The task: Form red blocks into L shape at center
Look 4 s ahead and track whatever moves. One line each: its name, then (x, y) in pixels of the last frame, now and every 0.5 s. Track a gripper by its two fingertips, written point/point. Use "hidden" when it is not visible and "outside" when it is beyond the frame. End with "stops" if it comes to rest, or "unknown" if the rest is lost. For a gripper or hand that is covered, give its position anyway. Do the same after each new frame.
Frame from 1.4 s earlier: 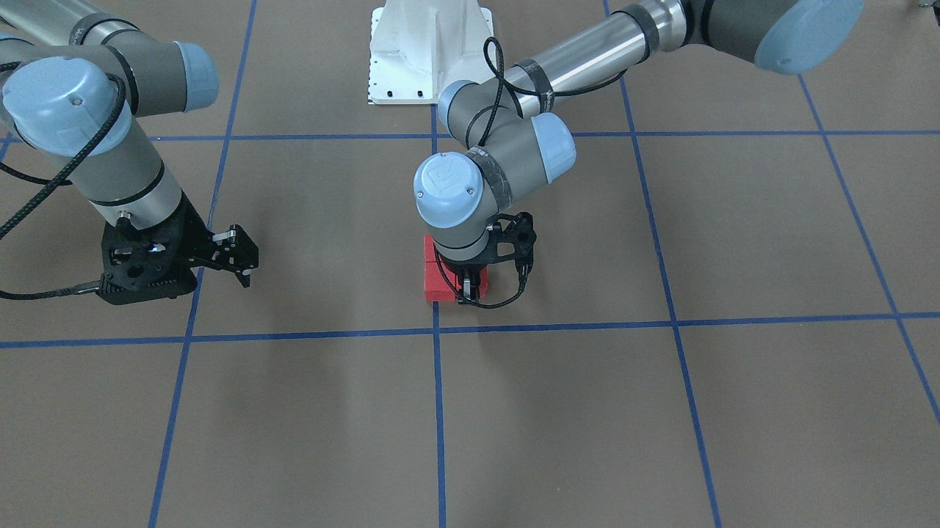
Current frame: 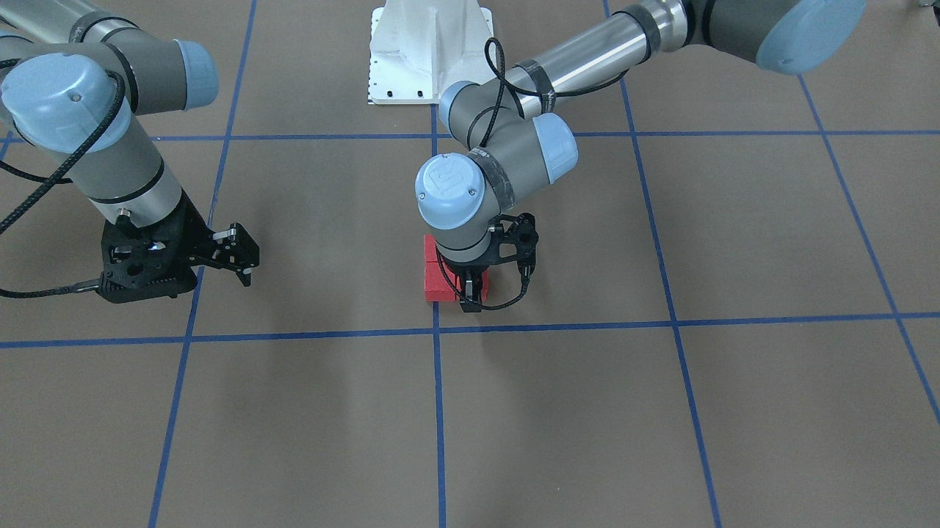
robot's left gripper: (478, 263)/(477, 303) (505, 255)/(507, 304) (571, 270)/(567, 323) (679, 304)/(649, 350) (859, 305)/(803, 330) outside outside outside outside
robot's right gripper: (246, 282)/(179, 293) (242, 284)/(175, 295) (232, 287)/(161, 298) (191, 293)/(118, 301) (79, 309)/outside outside outside outside outside

